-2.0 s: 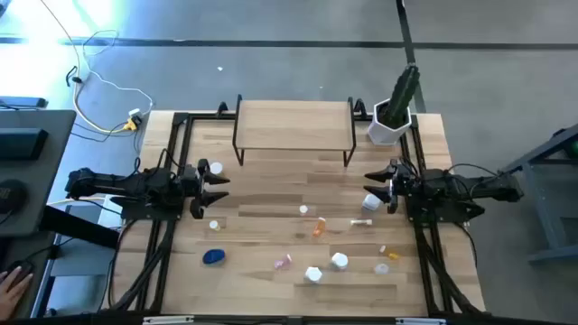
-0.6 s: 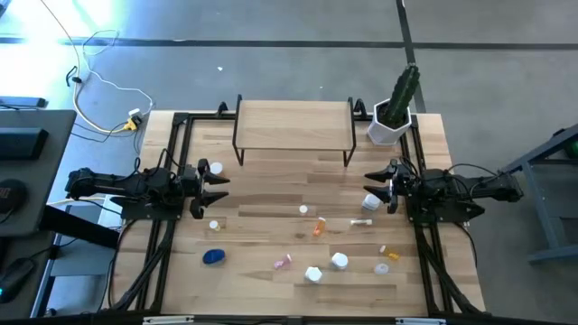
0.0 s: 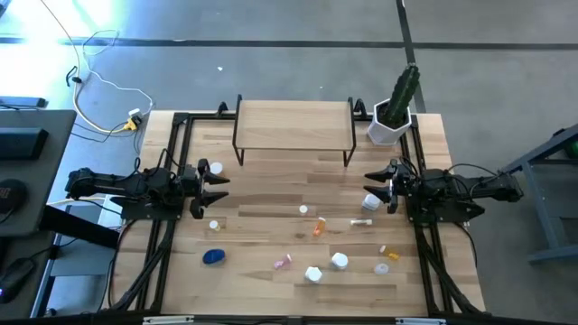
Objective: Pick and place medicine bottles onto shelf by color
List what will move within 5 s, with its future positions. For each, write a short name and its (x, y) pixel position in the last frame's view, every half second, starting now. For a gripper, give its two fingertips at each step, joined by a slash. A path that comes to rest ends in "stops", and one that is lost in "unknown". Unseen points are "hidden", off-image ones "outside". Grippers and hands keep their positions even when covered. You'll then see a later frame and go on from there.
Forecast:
robot's left gripper: (230, 183)/(229, 194) (230, 183)/(229, 194) (230, 183)/(229, 194) (231, 184)/(229, 194) (231, 182)/(228, 191) (223, 175)/(218, 185) (220, 173)/(217, 185) (219, 180)/(216, 193) (213, 198)/(211, 212) (203, 218)/(201, 233) (201, 232)/(201, 247)

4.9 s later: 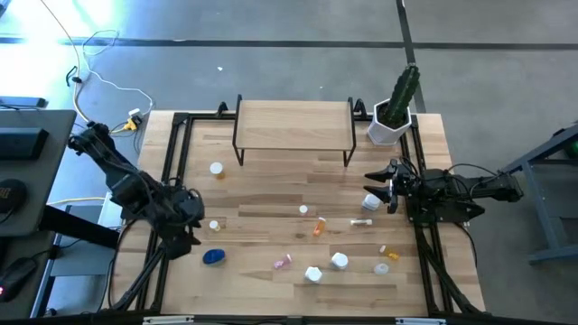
blue-capped antacid bottle: (214, 256) (214, 256) (214, 256) (214, 256) hidden hidden (236, 212) (238, 168) (241, 110) (254, 88) (258, 106)
robot's left gripper: (200, 229)/(200, 244) (202, 241)/(203, 257) (208, 246)/(210, 262) (212, 248)/(215, 264) (214, 250)/(215, 261) (213, 253)/(213, 264) (227, 229)/(227, 241) (236, 158)/(238, 169) (230, 94)/(234, 105) (248, 81)/(251, 92) (253, 102)/(255, 112)

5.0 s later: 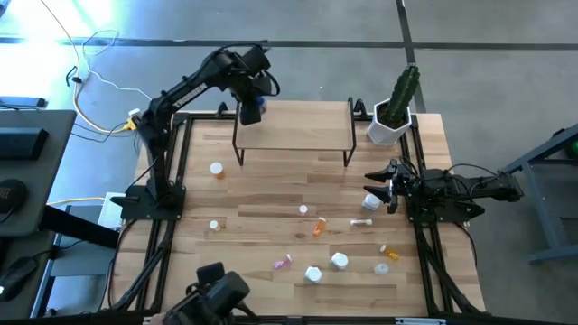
blue-capped antacid bottle: (258, 106) (257, 113) (259, 115) (261, 117) (262, 118) (262, 118) hidden hidden hidden hidden hidden
robot's left gripper: (253, 102)/(255, 112) (253, 108)/(254, 118) (256, 110)/(257, 120) (259, 113)/(259, 123) (259, 112)/(260, 124) (261, 110)/(262, 123) (264, 97)/(267, 110) (271, 115)/(271, 127) (281, 141)/(280, 151) (301, 173)/(299, 183) (290, 177)/(289, 189)
robot's right gripper: (363, 186)/(364, 177) (363, 186)/(364, 177) (363, 186)/(364, 177) (363, 186)/(364, 177) (363, 186)/(364, 177) (363, 186)/(364, 177) (363, 186)/(364, 177) (363, 186)/(364, 176) (367, 178)/(366, 171) (375, 167)/(372, 161) (383, 161)/(380, 154)

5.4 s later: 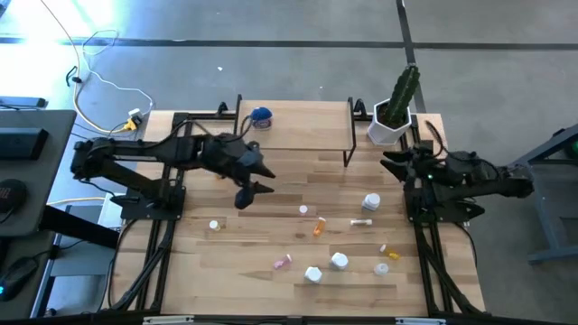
square white medicine bottle: (371, 202) (371, 202) (371, 202) (371, 202) (371, 202) (371, 202) (366, 201) (349, 187) (336, 163) (337, 145) (338, 126)
robot's left gripper: (274, 178)/(274, 191) (259, 185)/(258, 197) (255, 194)/(252, 207) (253, 199)/(251, 212) (253, 199)/(251, 211) (253, 199)/(251, 211) (253, 199)/(251, 211) (253, 188)/(253, 201) (253, 168)/(256, 179) (252, 157)/(256, 167) (252, 155)/(256, 166)
robot's right gripper: (379, 161)/(381, 154) (379, 174)/(386, 169) (371, 192)/(381, 186) (371, 201)/(384, 194) (368, 201)/(383, 195) (367, 202)/(376, 199) (364, 205)/(371, 202) (348, 188)/(355, 185) (341, 146)/(347, 143) (346, 110)/(353, 106) (338, 113)/(344, 108)

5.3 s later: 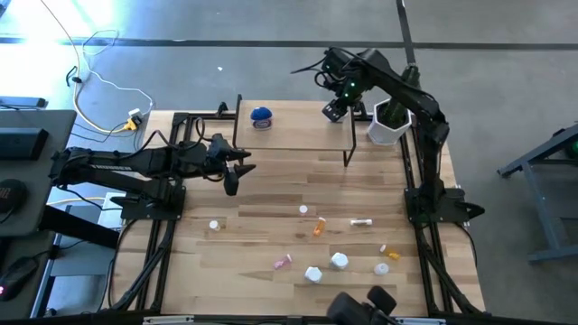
robot's left gripper: (252, 155)/(256, 166) (252, 156)/(256, 166) (247, 163)/(252, 173) (237, 181)/(242, 190) (220, 199)/(226, 207) (213, 207)/(220, 216) (211, 213)/(219, 223) (209, 218)/(217, 228) (210, 218)/(218, 228) (213, 221)/(217, 227) (212, 223)/(216, 228)
robot's right gripper: (337, 114)/(343, 109) (336, 114)/(343, 107) (333, 114)/(342, 105) (334, 105)/(344, 96) (339, 99)/(350, 91) (340, 98)/(352, 91) (335, 105)/(347, 98) stops

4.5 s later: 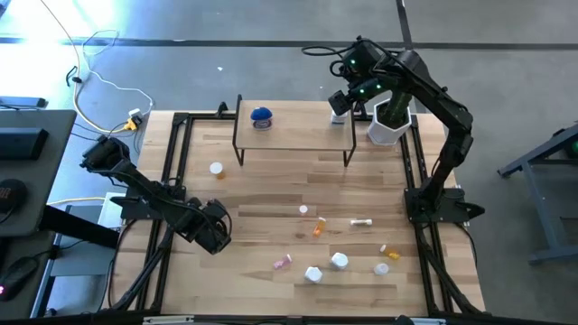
robot's left gripper: (213, 221)/(217, 227) (212, 223)/(216, 228) (229, 210)/(232, 215) (248, 180)/(251, 186) (251, 144)/(254, 150) (244, 122)/(248, 126) (247, 131)/(251, 135) (246, 132)/(250, 136) (245, 132)/(248, 137) (247, 132)/(250, 138) (247, 131)/(253, 140)

